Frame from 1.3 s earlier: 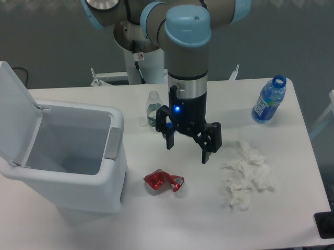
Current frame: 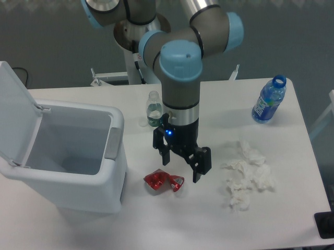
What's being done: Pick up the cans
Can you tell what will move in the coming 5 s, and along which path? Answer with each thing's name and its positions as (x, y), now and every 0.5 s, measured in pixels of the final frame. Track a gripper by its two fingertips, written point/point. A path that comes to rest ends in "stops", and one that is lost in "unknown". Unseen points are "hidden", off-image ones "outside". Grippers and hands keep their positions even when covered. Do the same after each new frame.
gripper: (195, 181)/(167, 165) (186, 189)/(166, 168) (185, 193)/(173, 168) (178, 184)/(162, 162) (173, 183)/(153, 163) (170, 185)/(150, 165) (169, 188)/(149, 168) (169, 190)/(149, 170) (170, 191)/(150, 171) (169, 192)/(149, 172) (166, 194)/(147, 174)

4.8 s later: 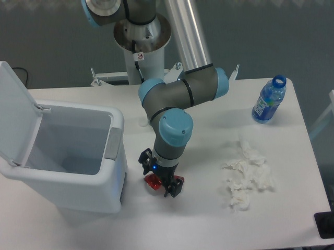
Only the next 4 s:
crushed red can: (164, 181) (164, 181) (164, 181) (164, 182) (164, 182) (166, 183) (169, 183) (183, 184) (206, 180)
gripper: (166, 194)/(147, 174) (165, 194)/(146, 174) (163, 194)/(146, 175) (162, 194)/(146, 176) (161, 193)/(147, 176) (161, 191)/(149, 177) (162, 191)/(151, 179) (179, 194)/(166, 182) (204, 191)/(190, 178)

